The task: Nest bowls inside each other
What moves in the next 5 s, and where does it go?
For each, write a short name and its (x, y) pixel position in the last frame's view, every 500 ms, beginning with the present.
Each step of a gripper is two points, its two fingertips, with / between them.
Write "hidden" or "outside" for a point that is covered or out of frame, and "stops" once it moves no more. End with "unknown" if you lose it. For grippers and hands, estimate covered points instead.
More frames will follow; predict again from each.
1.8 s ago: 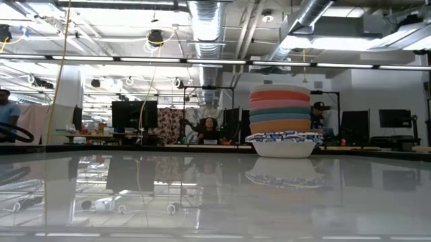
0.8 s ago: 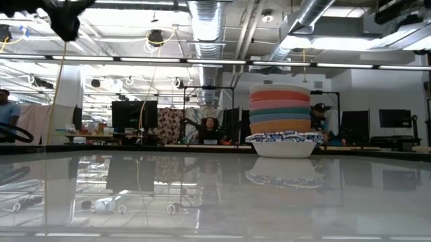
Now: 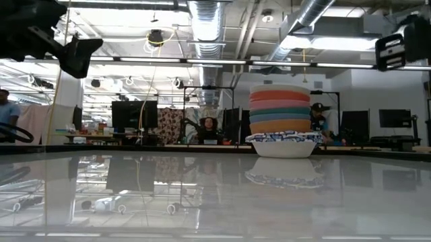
robot's left gripper: (100, 41)/(67, 11) (106, 62)/(83, 43) (115, 74)/(102, 58) (118, 74)/(107, 60) (118, 77)/(108, 63) (117, 73)/(106, 59) (117, 78)/(110, 60) stops
robot's right gripper: outside/(417, 18) (407, 38)/(381, 48) (367, 41)/(352, 48) (348, 58)/(338, 64) (346, 63)/(337, 67) (345, 63)/(337, 67) (346, 68)/(337, 72) stops

